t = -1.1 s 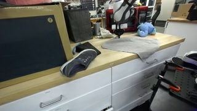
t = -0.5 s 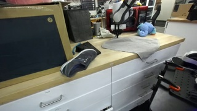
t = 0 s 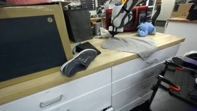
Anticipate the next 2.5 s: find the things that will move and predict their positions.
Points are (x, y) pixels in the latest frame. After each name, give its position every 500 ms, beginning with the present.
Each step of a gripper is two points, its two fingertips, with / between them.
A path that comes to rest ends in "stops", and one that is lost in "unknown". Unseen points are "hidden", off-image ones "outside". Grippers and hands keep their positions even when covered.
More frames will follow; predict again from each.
gripper: (113, 37)/(113, 37) (116, 35)/(116, 35) (120, 28)/(116, 27) (126, 19)/(118, 18) (138, 14)/(129, 14) (141, 3)/(133, 2)

